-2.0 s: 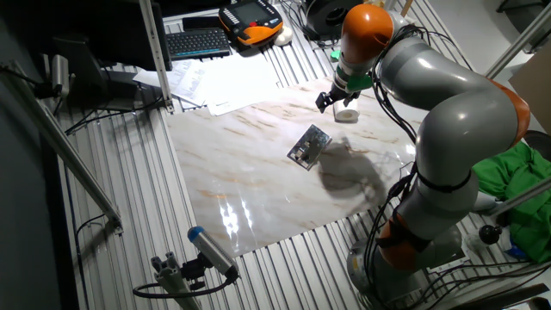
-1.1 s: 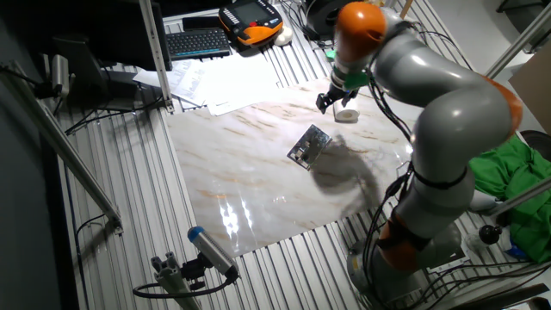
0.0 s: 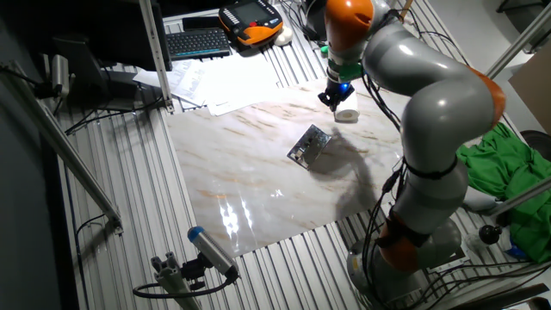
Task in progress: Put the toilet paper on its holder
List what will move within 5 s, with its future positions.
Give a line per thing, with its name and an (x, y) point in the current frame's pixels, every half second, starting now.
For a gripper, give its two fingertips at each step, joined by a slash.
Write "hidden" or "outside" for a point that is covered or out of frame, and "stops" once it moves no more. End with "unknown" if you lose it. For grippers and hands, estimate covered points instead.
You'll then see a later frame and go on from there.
gripper: (331, 111)/(334, 110) (329, 110)/(329, 110) (329, 112)/(329, 112) (329, 112)/(329, 112) (329, 112)/(329, 112) (328, 112)/(331, 111) (327, 105)/(341, 103) (327, 94)/(349, 91) (329, 93)/(347, 92) (327, 92)/(350, 91) (330, 92)/(352, 90)

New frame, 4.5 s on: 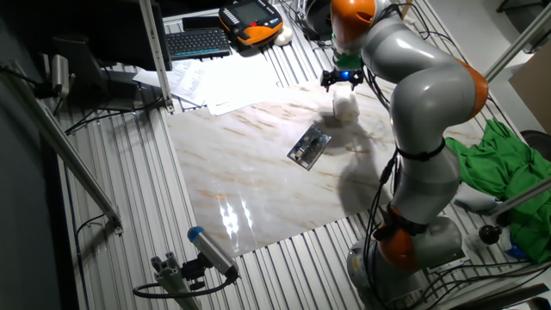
white toilet paper roll: (345, 108) (345, 108) (345, 108) (345, 108) (345, 108) (345, 108) (345, 108) (346, 105) (341, 108) (337, 111) (332, 113)
gripper: (328, 92)/(350, 91) (330, 92)/(352, 90) (332, 94)/(354, 92) (335, 96)/(356, 94) (336, 98)/(357, 97) (336, 100)/(357, 99) (338, 102)/(354, 101) (340, 99)/(352, 99) (338, 98)/(349, 99) (333, 99)/(345, 102) (329, 102)/(340, 106)

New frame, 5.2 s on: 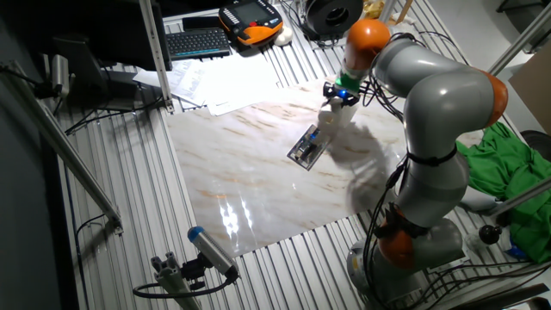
white toilet paper roll: (331, 115) (329, 116) (328, 117) (328, 117) (327, 118) (324, 122) (321, 125) (318, 131) (315, 137) (312, 140) (310, 142)
gripper: (328, 104)/(339, 108) (325, 105)/(336, 110) (325, 105)/(336, 110) (325, 105)/(336, 110) (324, 106)/(335, 111) (322, 112)/(332, 118) (320, 116)/(331, 121) (317, 121)/(328, 127) (314, 127)/(325, 133) (313, 130)/(323, 136) (309, 134)/(319, 141)

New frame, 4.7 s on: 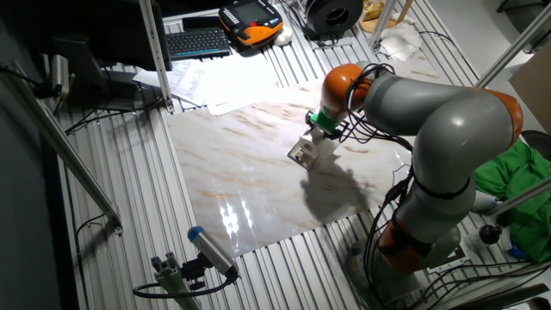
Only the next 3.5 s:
gripper: (311, 132)/(321, 139) (309, 134)/(319, 142) (308, 133)/(320, 142) (305, 128)/(324, 141) (309, 126)/(326, 133) (321, 122)/(328, 124) (331, 114)/(331, 114) (333, 110)/(333, 110)

